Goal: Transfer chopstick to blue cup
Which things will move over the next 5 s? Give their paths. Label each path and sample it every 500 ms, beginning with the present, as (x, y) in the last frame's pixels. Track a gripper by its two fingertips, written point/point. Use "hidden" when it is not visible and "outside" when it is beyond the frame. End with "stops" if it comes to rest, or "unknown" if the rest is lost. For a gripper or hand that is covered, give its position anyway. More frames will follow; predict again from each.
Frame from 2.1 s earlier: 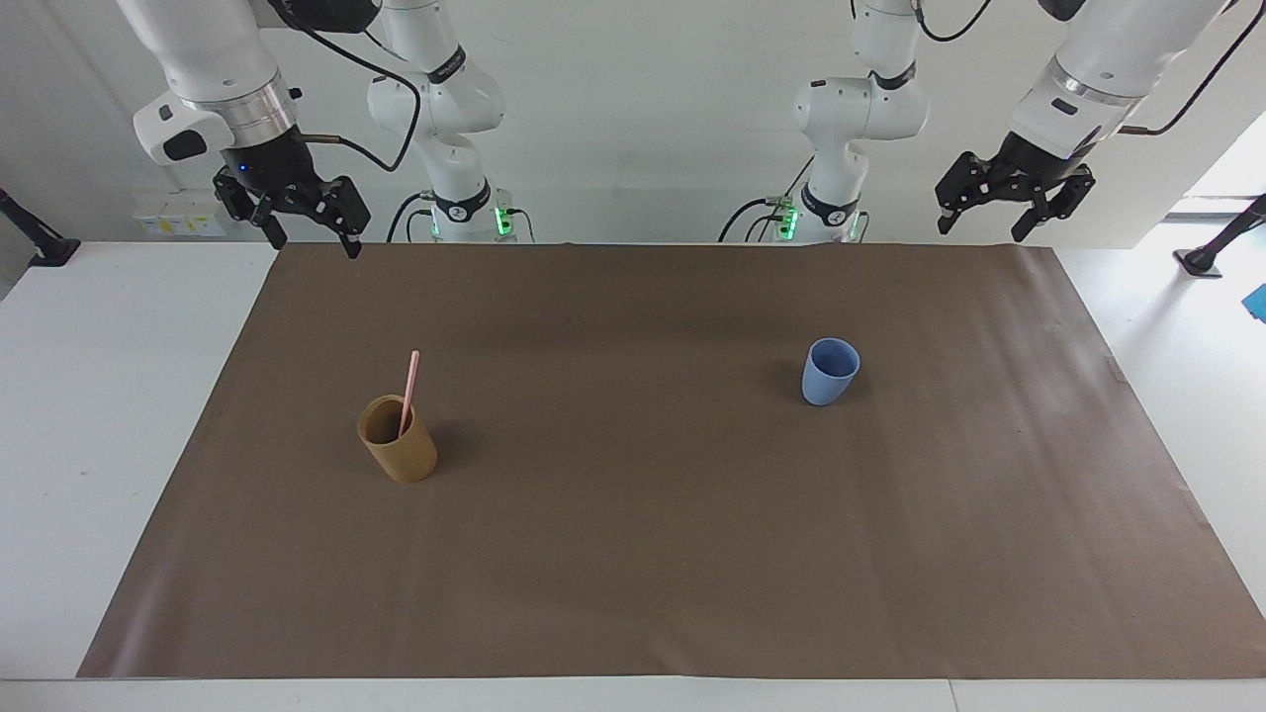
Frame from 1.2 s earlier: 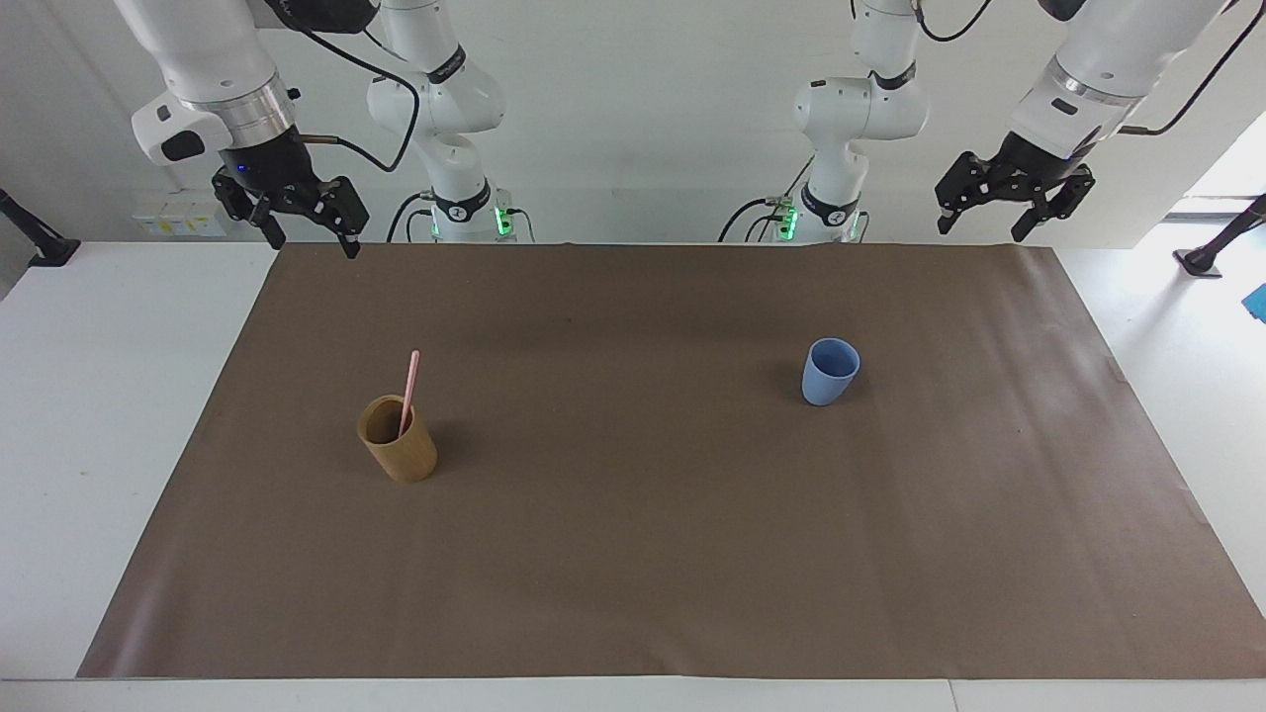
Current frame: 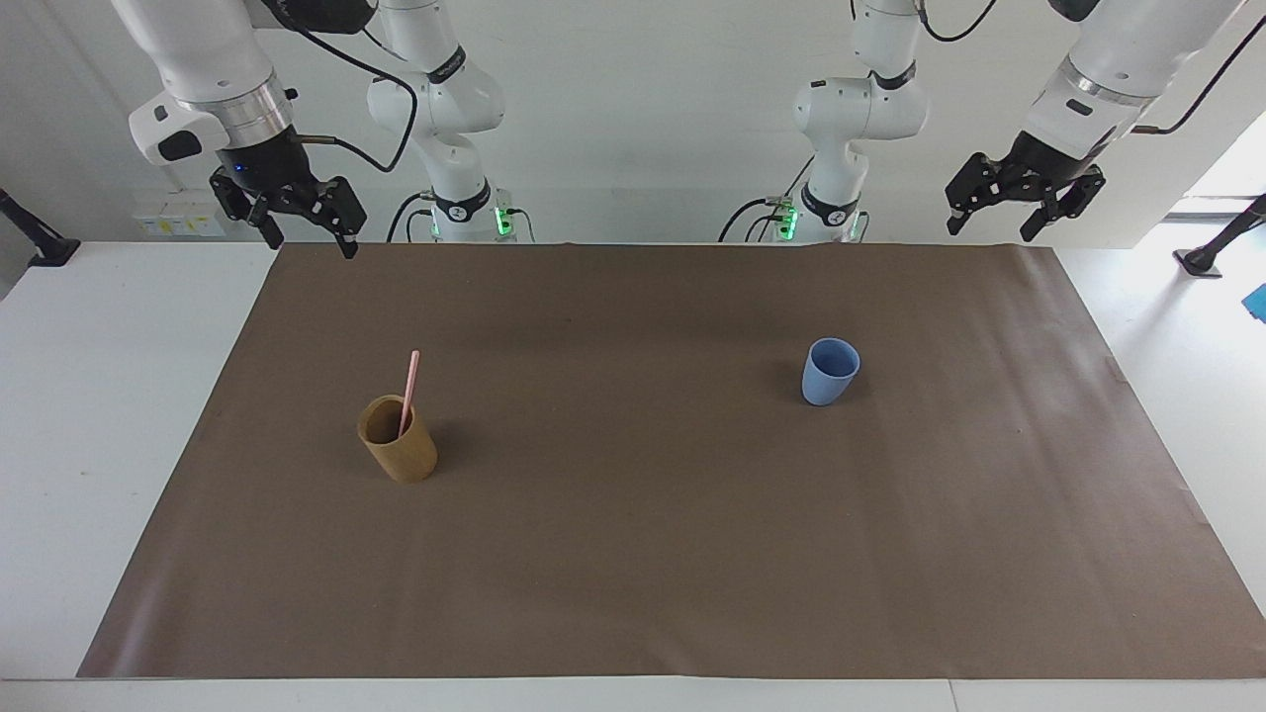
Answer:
blue cup: (829, 372) (829, 372) (829, 372) (829, 372) (829, 372) (829, 372) (829, 372) (829, 372) (832, 366) (790, 361) (689, 377)
robot's left gripper: (958, 229)/(1026, 234) (954, 233)/(1021, 238) (930, 280)/(992, 280) (932, 288)/(993, 287) (927, 298)/(986, 296) (902, 328)/(957, 322) (846, 357)/(897, 351) (839, 367)/(874, 363) (864, 366)/(867, 366) (821, 344)/(823, 344) (700, 370)/(703, 369)

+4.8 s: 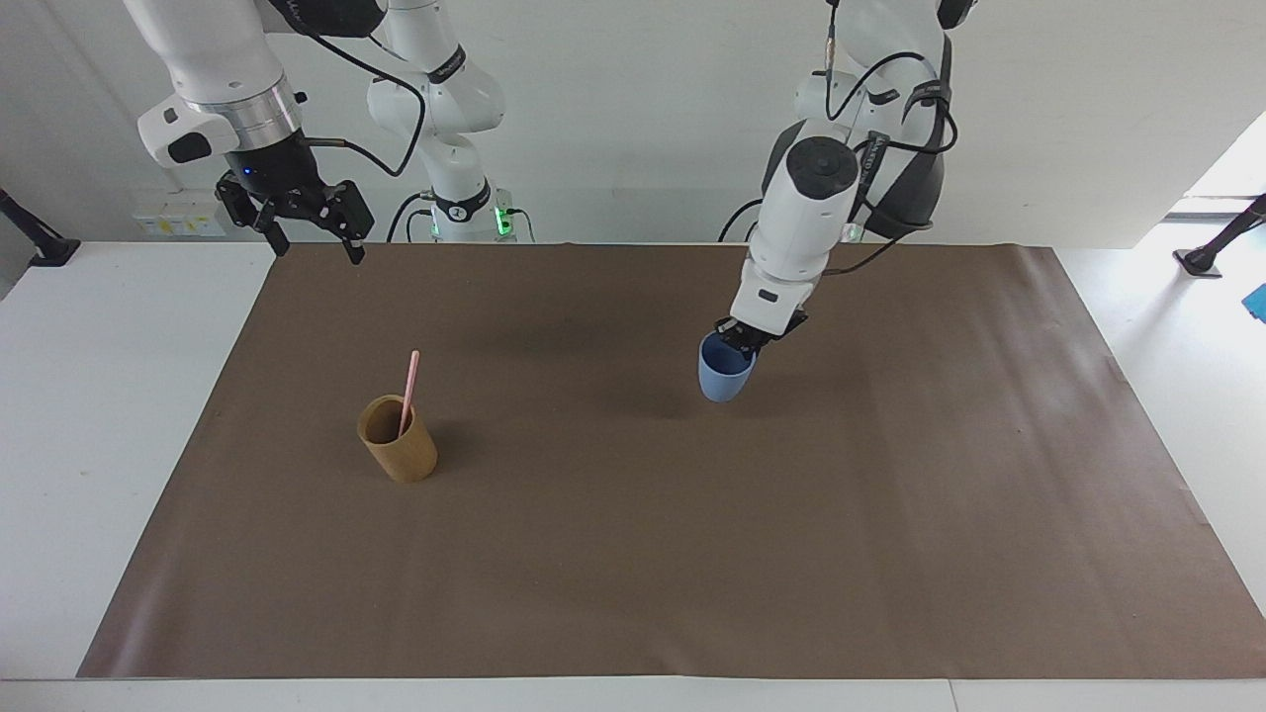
blue cup: (726, 366) (648, 388) (631, 391) stops
pink chopstick: (405, 409) (405, 409) (405, 409) (405, 409) (405, 409) (406, 410) (408, 412) (416, 418) (400, 412) (422, 362) (486, 329)
tan wooden cup: (398, 437) (398, 437) (398, 437) (398, 437) (398, 437) (398, 437) (400, 439) (429, 454) (417, 465) stops
robot's left gripper: (744, 358)/(747, 357) (669, 376)/(671, 375) (652, 383)/(655, 382) (639, 389)/(669, 382) (703, 384)/(759, 368) (849, 364)/(909, 353) (949, 333)/(1013, 332) (977, 248)/(1046, 248) (969, 222)/(1040, 225) stops
robot's right gripper: (286, 250)/(356, 257) (286, 250)/(356, 258) (286, 251)/(356, 259) (283, 266)/(353, 274) (321, 336)/(386, 342) (366, 361)/(427, 367) (387, 363)/(417, 366) (411, 364)/(416, 365) (393, 356)/(399, 357) (403, 290)/(409, 290) (474, 262)/(479, 263)

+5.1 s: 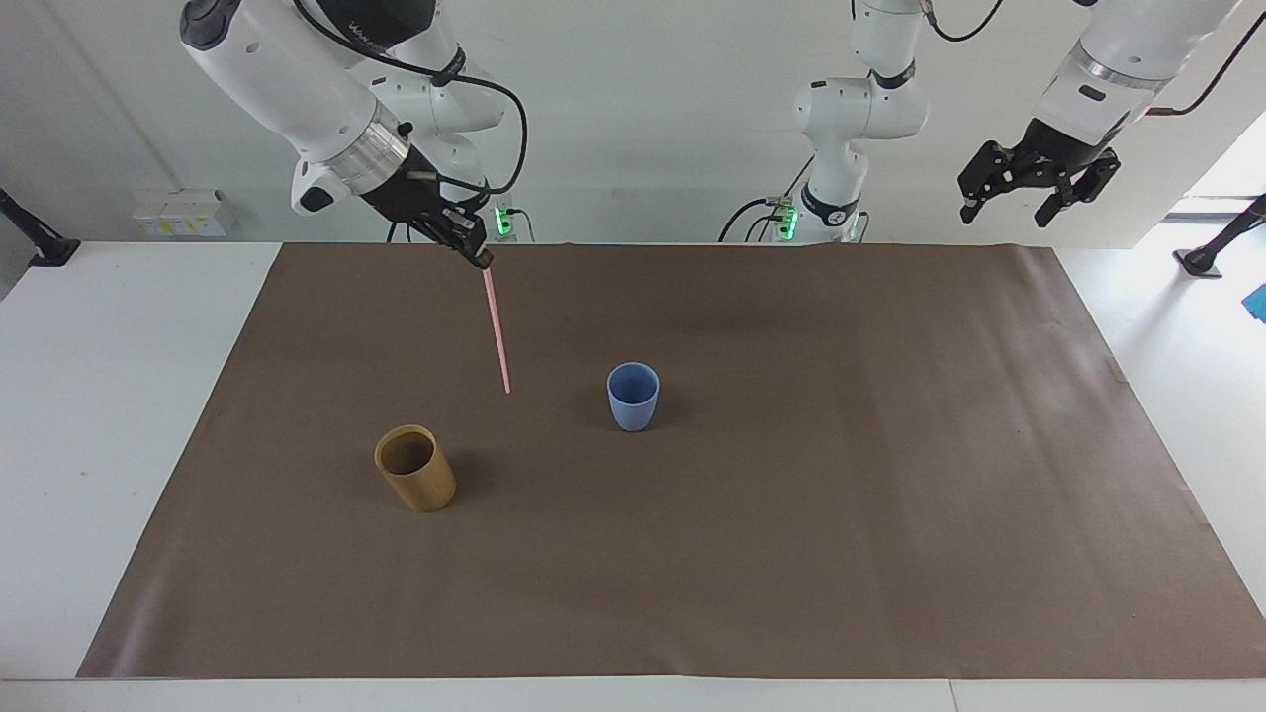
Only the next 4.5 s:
pink chopstick: (497, 324) (576, 311) (627, 325) (625, 356) (626, 363) (637, 360) stops
robot's right gripper: (485, 260)/(490, 261) (572, 249)/(575, 251) (624, 265)/(627, 268) (623, 301)/(626, 304) (621, 306)/(634, 317) (601, 296)/(637, 326) (516, 305)/(568, 322) (419, 284)/(480, 289) (352, 245)/(419, 255) (331, 247)/(399, 254)

